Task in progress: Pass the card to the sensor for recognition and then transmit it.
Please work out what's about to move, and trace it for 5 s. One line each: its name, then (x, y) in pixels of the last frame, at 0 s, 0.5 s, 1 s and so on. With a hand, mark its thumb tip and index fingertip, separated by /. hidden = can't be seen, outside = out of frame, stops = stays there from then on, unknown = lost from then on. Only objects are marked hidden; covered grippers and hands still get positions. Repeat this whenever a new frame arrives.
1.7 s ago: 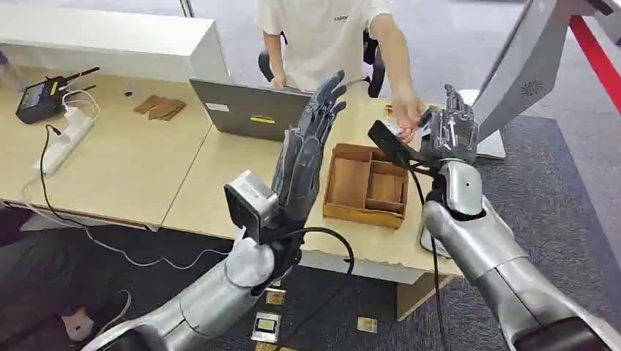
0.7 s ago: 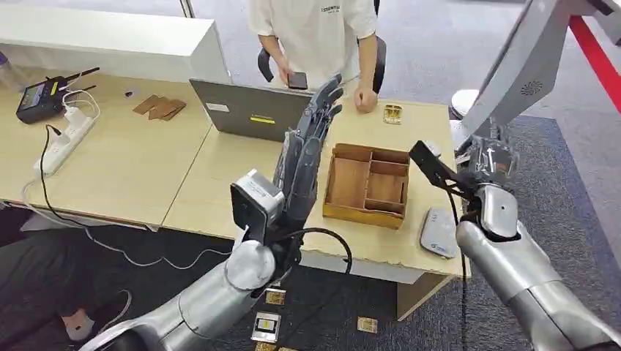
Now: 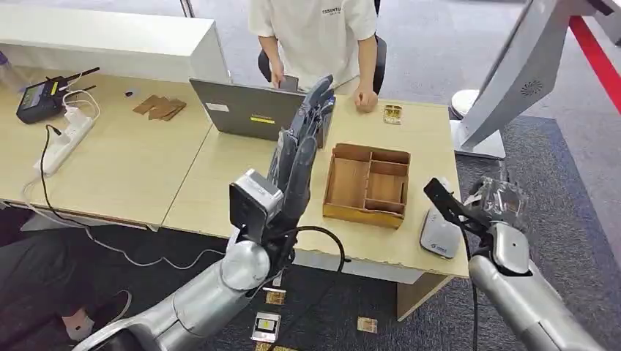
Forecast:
small white card: (474, 199) (471, 213) (468, 224) (466, 233) (466, 234) (481, 222) (484, 189) (458, 141) (423, 130) hidden hidden
left robot hand: (310, 138)/(330, 77) (310, 138)/(329, 77) (311, 138)/(330, 78) (312, 140)/(332, 80) (313, 140)/(333, 80) (322, 145)/(345, 84) (330, 149)/(356, 87) (338, 153)/(366, 90) (342, 153)/(370, 91) (342, 152)/(368, 92) (342, 151)/(365, 93)
right robot hand: (474, 205)/(472, 192) (469, 217)/(467, 204) (467, 227)/(464, 215) (465, 237)/(463, 225) (465, 238)/(463, 226) (480, 227)/(477, 214) (485, 194)/(480, 181) (463, 147)/(457, 134) (428, 137)/(423, 123) (427, 142)/(427, 112) (429, 145)/(437, 94)
human hand on the right: (357, 99)/(362, 109) (356, 99)/(361, 109) (356, 99)/(361, 109) (356, 99)/(361, 110) (356, 100)/(361, 111) (363, 99)/(369, 108) (401, 106)/(402, 116) (435, 117)/(435, 122) (419, 120)/(430, 115) (390, 110)/(400, 111) (358, 95)/(367, 104)

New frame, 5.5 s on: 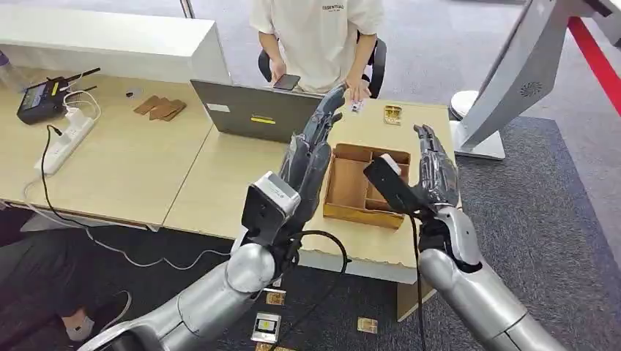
left robot hand: (325, 145)/(344, 85) (321, 146)/(341, 85) (315, 143)/(335, 82) (309, 139)/(330, 76) (315, 145)/(340, 80) (318, 147)/(346, 81) (322, 148)/(350, 82) (325, 150)/(354, 84) (327, 151)/(356, 85) stops
right robot hand: (409, 182)/(417, 126) (392, 206)/(398, 150) (378, 218)/(382, 162) (371, 229)/(376, 174) (379, 223)/(391, 168) (385, 224)/(399, 170) (385, 224)/(397, 171) (375, 222)/(385, 167) (373, 222)/(382, 169) (377, 224)/(387, 174) (382, 223)/(390, 183)

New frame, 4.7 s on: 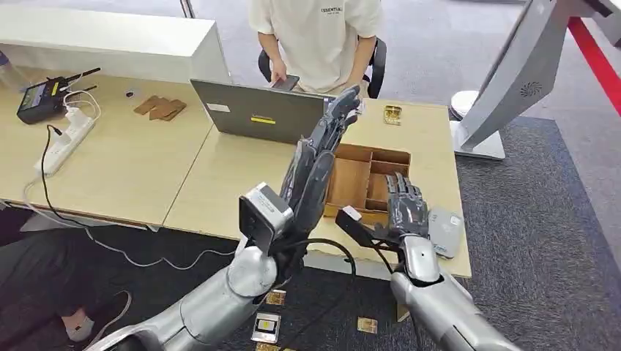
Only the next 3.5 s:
wooden organizer box: (367, 185) (367, 185) (368, 193) (367, 198) stops
brown card: hidden hidden (387, 207) (388, 208) (397, 184) (406, 161) (408, 129) (411, 106)
left robot hand: (329, 152)/(357, 87) (331, 154)/(359, 89) (332, 154)/(360, 90) (334, 155)/(363, 91) (338, 158)/(368, 92) (345, 161)/(376, 95) (354, 163)/(389, 96) (359, 163)/(396, 96)
right robot hand: (379, 225)/(389, 175) (383, 221)/(390, 188) (380, 215)/(389, 200) (382, 216)/(392, 201) (398, 193)/(404, 172) (409, 166)/(413, 144) (412, 136)/(417, 109) (414, 121)/(421, 90)
human hand on the right: (352, 96)/(360, 101) (345, 94)/(354, 101) (343, 94)/(352, 101) (343, 94)/(351, 101) (342, 93)/(350, 100) (376, 120)/(388, 126) (396, 124)/(409, 128) (407, 105)/(419, 105)

